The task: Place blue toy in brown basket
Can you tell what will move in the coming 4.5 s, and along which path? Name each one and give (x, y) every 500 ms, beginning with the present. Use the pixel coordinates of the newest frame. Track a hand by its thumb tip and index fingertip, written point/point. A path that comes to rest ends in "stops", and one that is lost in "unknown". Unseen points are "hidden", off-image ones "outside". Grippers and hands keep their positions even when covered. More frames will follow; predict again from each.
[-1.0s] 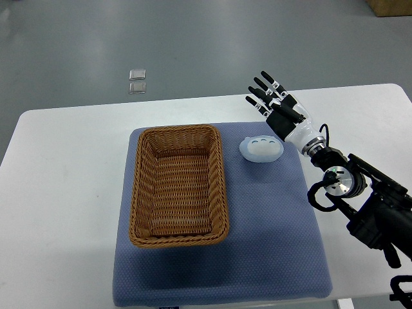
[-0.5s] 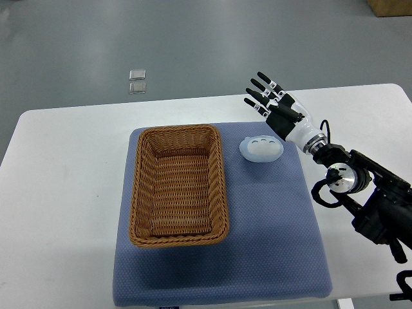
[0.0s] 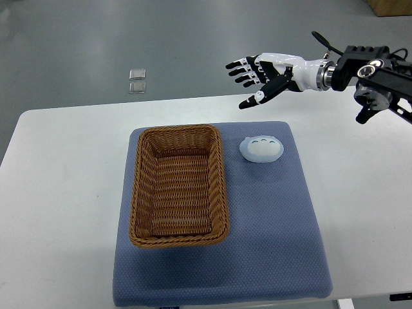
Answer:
light blue plush toy: (261, 149) (261, 149) (262, 150) (263, 152) (233, 152) (196, 152) (179, 156) (184, 164) stops
black and white robot hand: (241, 106)/(227, 66) (263, 148)/(232, 117) (263, 156)/(238, 129) (263, 163)/(244, 141) (232, 163)/(215, 142) (194, 160)/(177, 140) (176, 163)/(160, 143) (179, 166)/(160, 142) (177, 123)/(161, 93) (182, 50)/(186, 18)

